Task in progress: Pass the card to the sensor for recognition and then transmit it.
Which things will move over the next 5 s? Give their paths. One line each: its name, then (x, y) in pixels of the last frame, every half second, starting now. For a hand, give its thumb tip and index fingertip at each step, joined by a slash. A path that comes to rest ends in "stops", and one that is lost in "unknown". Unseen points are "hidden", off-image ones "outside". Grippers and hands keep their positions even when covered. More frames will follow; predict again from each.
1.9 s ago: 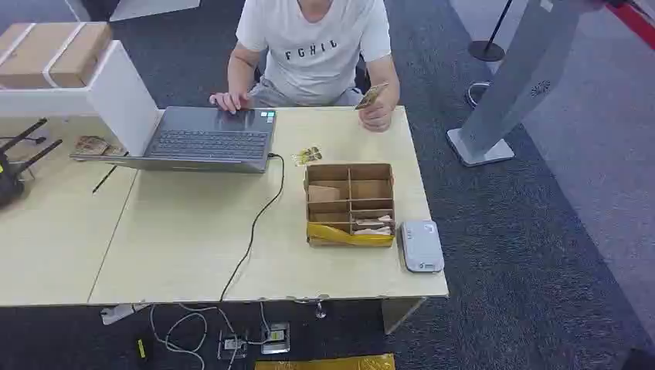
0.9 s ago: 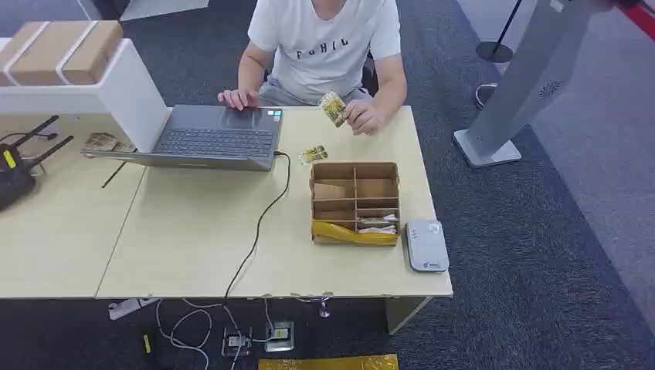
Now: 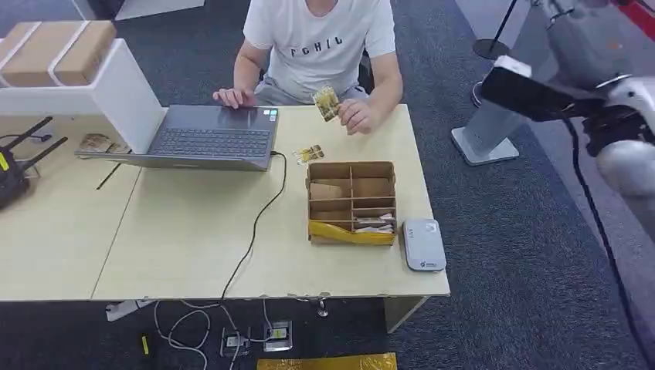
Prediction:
yellow printed card: (326, 103) (420, 131) (434, 143) (444, 160) (454, 177) (464, 194) (445, 205) (442, 212) (441, 204) (442, 164) (443, 123)
human hand on the right: (338, 106)/(338, 113) (422, 125)/(426, 130) (435, 138)/(443, 140) (397, 129)/(404, 134) (360, 120)/(365, 128) (322, 110)/(325, 122) (322, 110)/(325, 122) (323, 110)/(325, 122) (323, 110)/(325, 122) (342, 108)/(350, 115) (361, 106)/(375, 109)
five-fingered robot hand: (524, 63)/(534, 2) (435, 151)/(436, 85) (429, 149)/(427, 98) (438, 166)/(439, 126) (448, 183)/(452, 153) (457, 200)/(465, 181) (441, 212)/(444, 193) (437, 217)/(442, 201) (435, 210)/(442, 192) (436, 170)/(444, 149) (438, 131)/(445, 105)

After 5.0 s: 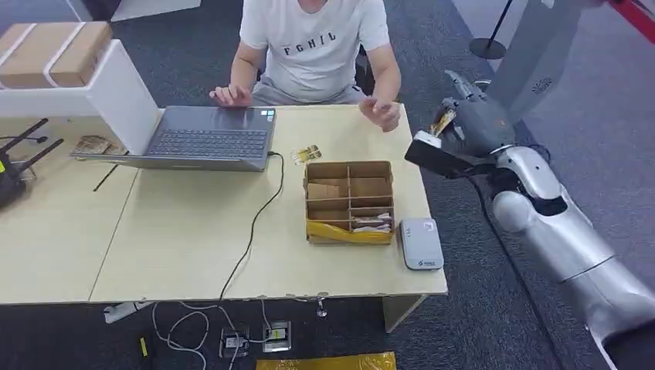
yellow printed card: (443, 123) (414, 100) (395, 109) (357, 106) (338, 128) (330, 138) stops
human hand on the right: (361, 106)/(375, 109) (366, 90)/(384, 96) (373, 109)/(383, 118) (361, 101)/(355, 112) (344, 117)/(348, 124) (336, 123)/(344, 129) (333, 124)/(339, 132) stops
five-fingered robot hand: (438, 131)/(445, 105) (409, 111)/(416, 82) (400, 126)/(403, 96) (400, 149)/(408, 97) (430, 181)/(436, 123) (424, 210)/(429, 146) (402, 222)/(408, 161) (387, 231)/(396, 176) (375, 240)/(386, 186) (365, 244)/(375, 194) (359, 244)/(369, 194)

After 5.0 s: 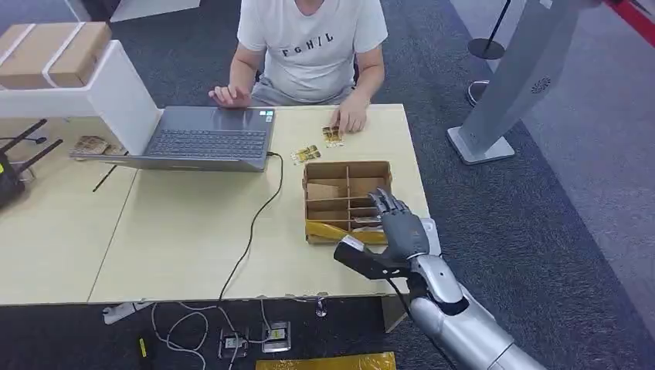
five-fingered robot hand: (359, 244)/(369, 194) (359, 241)/(369, 193) (367, 232)/(374, 203) (372, 229)/(378, 211) (374, 225)/(380, 203) (384, 209)/(396, 163) (415, 170)/(435, 104) (428, 164)/(446, 93) (413, 185)/(425, 115) (393, 211)/(398, 144) (372, 226)/(377, 166)

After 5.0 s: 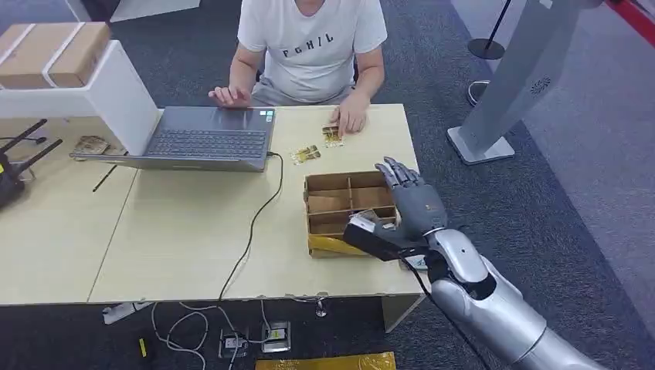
five-fingered robot hand: (372, 226)/(377, 166) (366, 233)/(372, 176) (359, 239)/(361, 181) (355, 245)/(358, 190) (358, 235)/(359, 210) (358, 234)/(360, 214) (358, 234)/(360, 215) (359, 234)/(361, 215) (360, 234)/(363, 216) (363, 235)/(366, 219) (364, 237)/(367, 220)

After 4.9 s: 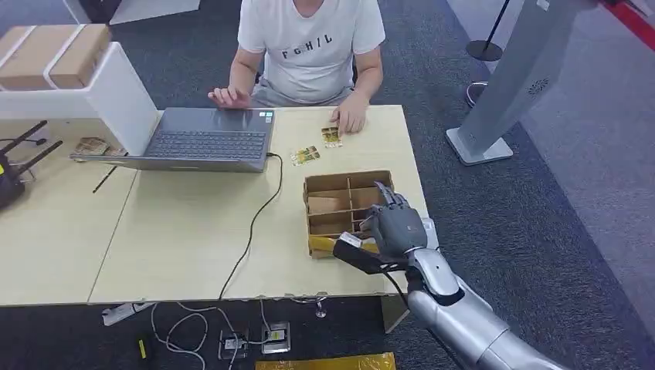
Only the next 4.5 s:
brown paper packet: (372, 225) (372, 228) (367, 232) (378, 212) (389, 191) (398, 168) (405, 141) (408, 116) (391, 107) (336, 120)
human hand on the right: (332, 121)/(340, 136) (332, 121)/(340, 136) (332, 122)/(340, 136) (331, 121)/(340, 136) (331, 120)/(340, 135) (343, 116)/(353, 129) (374, 107)/(386, 115) (397, 100)/(412, 103) (384, 105)/(396, 103) (340, 114)/(342, 121)
five-fingered robot hand: (364, 236)/(367, 220) (363, 238)/(367, 223) (358, 243)/(360, 227) (372, 225)/(372, 207) (387, 206)/(384, 187) (397, 184)/(394, 163) (402, 154)/(403, 133) (404, 132)/(410, 107) (406, 137)/(422, 93) (424, 133)/(453, 71)

